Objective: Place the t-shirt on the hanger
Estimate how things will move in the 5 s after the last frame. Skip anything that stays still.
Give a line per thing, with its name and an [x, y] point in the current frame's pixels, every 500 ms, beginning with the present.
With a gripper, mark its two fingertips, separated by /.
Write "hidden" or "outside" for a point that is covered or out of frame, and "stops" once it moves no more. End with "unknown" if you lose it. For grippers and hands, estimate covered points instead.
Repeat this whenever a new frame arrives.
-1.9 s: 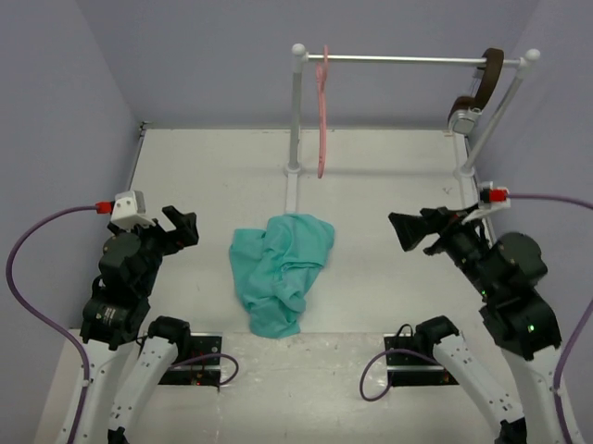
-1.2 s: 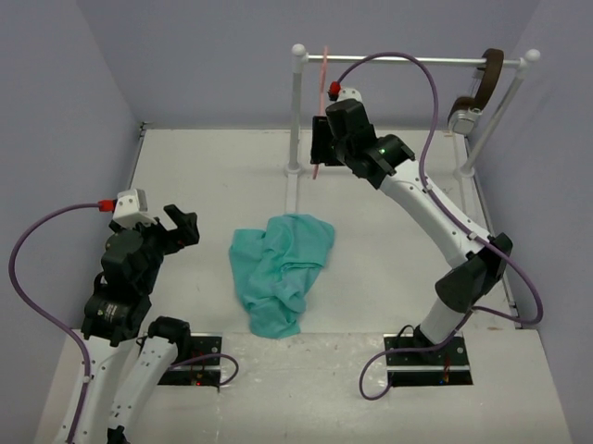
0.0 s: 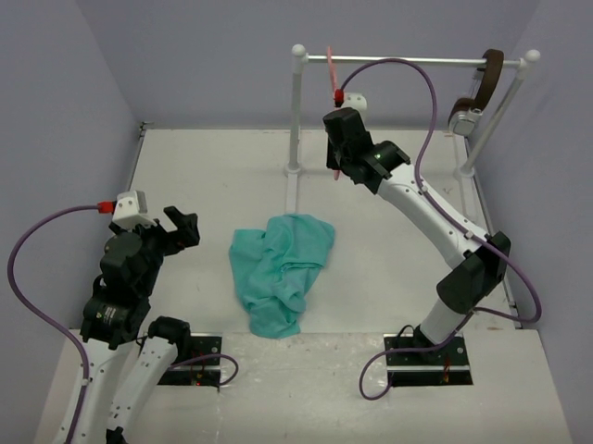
pink plastic hanger: [335, 111] [365, 137] [394, 163] [393, 181] [392, 193] [394, 194] [394, 196] [392, 197] [391, 198] stops
teal t-shirt: [280, 270] [280, 270] [280, 270] [296, 252] [307, 243] [311, 249] stops
robot's left gripper: [159, 223]/[195, 215] [169, 222]/[204, 215] [254, 256]/[281, 262] [290, 250]/[291, 250] [321, 229]/[321, 229] [282, 265]/[303, 277] [310, 255]/[319, 263] [308, 261]/[316, 269] [310, 256]/[320, 266] [311, 255]/[319, 264] [310, 253]/[318, 261]
robot's right gripper: [338, 154]/[339, 154] [359, 147]/[360, 147] [410, 219]/[411, 219] [418, 241]/[419, 241] [417, 250]/[418, 250] [418, 251]/[419, 251] [418, 251]/[419, 251] [417, 251]/[418, 251] stops

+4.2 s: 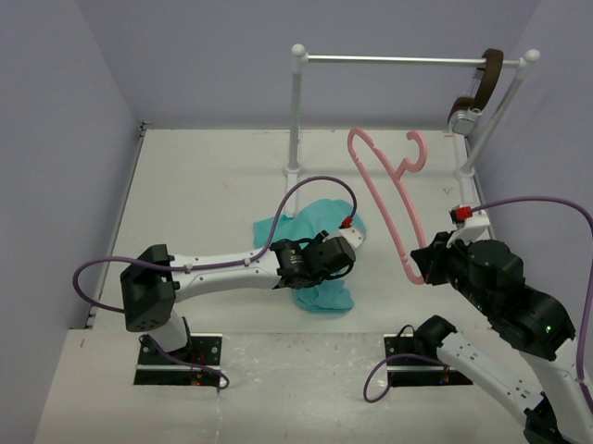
pink plastic hanger: [390, 198] [389, 199] [387, 201] [382, 205] [373, 228] [368, 236] [362, 241] [346, 230] [319, 203] [291, 193] [272, 187]
teal t-shirt: [313, 253] [313, 253] [313, 252] [314, 251] [311, 244] [309, 242] [307, 241] [299, 235] [286, 224] [268, 222] [246, 221]
robot's left gripper: [311, 255]/[320, 265] [311, 254]/[319, 262] [307, 256]/[312, 261] [302, 249]/[303, 249] [312, 200]/[312, 200] [311, 195]/[311, 195] [313, 195]/[313, 195] [298, 186]/[298, 186] [283, 180]/[284, 180] [294, 192]/[294, 192] [265, 188]/[266, 188]
robot's right gripper: [414, 251]/[415, 251] [413, 252]/[414, 252] [412, 253]/[413, 253] [408, 255]/[410, 254] [402, 281]/[403, 280] [414, 307]/[414, 307] [402, 311]/[403, 310] [377, 278]/[378, 278] [349, 251]/[350, 251] [311, 249]/[311, 249] [324, 234]/[324, 234]

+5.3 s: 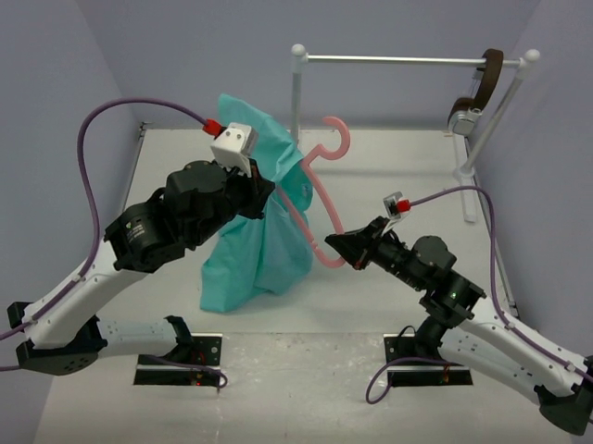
pink plastic hanger: [290, 180] [310, 165] [301, 185] [285, 206] [275, 226] [270, 234] [269, 239] [275, 228] [279, 226] [278, 228] [297, 228]
teal t-shirt: [257, 209] [274, 194] [276, 208] [270, 228] [272, 245] [271, 251] [261, 262] [264, 262] [266, 260] [276, 256] [308, 245]
robot's left gripper: [273, 184]/[273, 184] [265, 162]/[305, 183] [252, 115]/[286, 159] [270, 182]/[279, 217] [253, 183]/[266, 226] [256, 232]/[256, 233] [257, 236]/[257, 238] [264, 228]/[265, 229] [272, 228]/[273, 229] [267, 231]/[268, 233] [272, 237]/[273, 239]
robot's right gripper: [327, 237]/[328, 237] [341, 230]/[341, 229] [350, 241]/[350, 240] [347, 249]/[348, 248] [339, 258]/[340, 257] [341, 251]/[342, 249] [336, 247]/[356, 216] [328, 243]/[347, 243] [322, 238]/[323, 238] [368, 216]/[368, 216] [397, 190]/[397, 190]

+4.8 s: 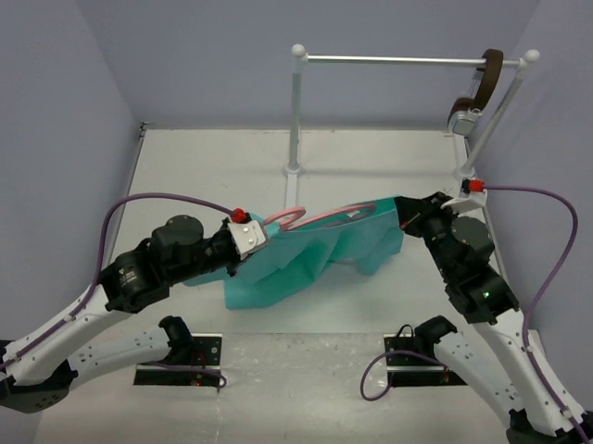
pink plastic hanger: [279, 233] [334, 218] [354, 228] [369, 244] [380, 259] [392, 250] [390, 241] [393, 247] [395, 238] [395, 231] [383, 225]
teal t-shirt: [295, 250] [335, 237] [353, 249] [368, 260] [382, 268] [385, 259] [384, 253] [386, 259] [385, 252] stops
robot's left gripper: [266, 240]/[267, 241] [322, 213]/[323, 215] [335, 229]/[336, 231] [348, 255]/[347, 256] [310, 194]/[319, 227] [289, 201]/[289, 201] [268, 172]/[289, 196] [300, 200]/[300, 201] [275, 164]/[275, 164] [264, 153]/[265, 154] [229, 129]/[263, 144]
robot's right gripper: [398, 197]/[399, 197] [354, 197]/[354, 197] [389, 221]/[405, 216] [373, 231]/[380, 221] [388, 220]/[389, 219] [418, 209]/[419, 207] [410, 197]/[412, 196] [409, 203]/[411, 202] [417, 199]/[418, 198] [422, 199]/[423, 198] [417, 168]/[418, 166]

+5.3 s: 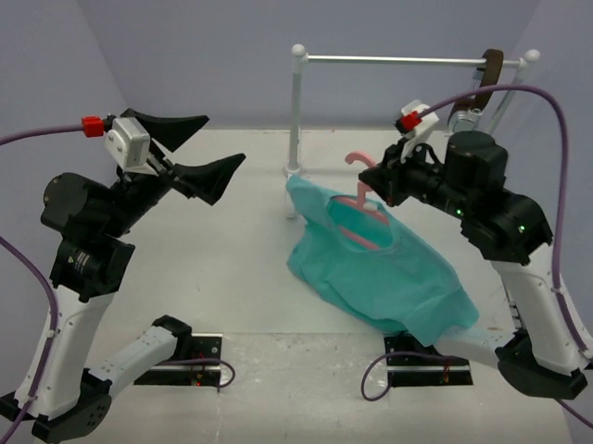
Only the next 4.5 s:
pink plastic hanger: [365, 222] [387, 171] [393, 134] [388, 117] [386, 112] [386, 115] [391, 117] stops
teal t-shirt: [380, 262] [378, 229] [378, 200] [376, 180] [373, 168] stops
robot's left gripper: [209, 117]/[244, 151] [218, 187]/[247, 214] [214, 225]/[243, 246] [218, 227]/[246, 249] [217, 228]/[244, 251] [217, 229]/[245, 252] [181, 227]/[216, 226] [146, 231]/[181, 219] [156, 230]/[192, 221] [157, 230]/[193, 221]
robot's right gripper: [365, 173]/[366, 172] [404, 142]/[406, 141] [394, 71]/[396, 71] [403, 65]/[404, 65] [394, 68]/[395, 68] [387, 80]/[405, 81] [417, 113]/[457, 120] [437, 222]/[476, 227] [426, 233]/[463, 239] [422, 236]/[459, 241]

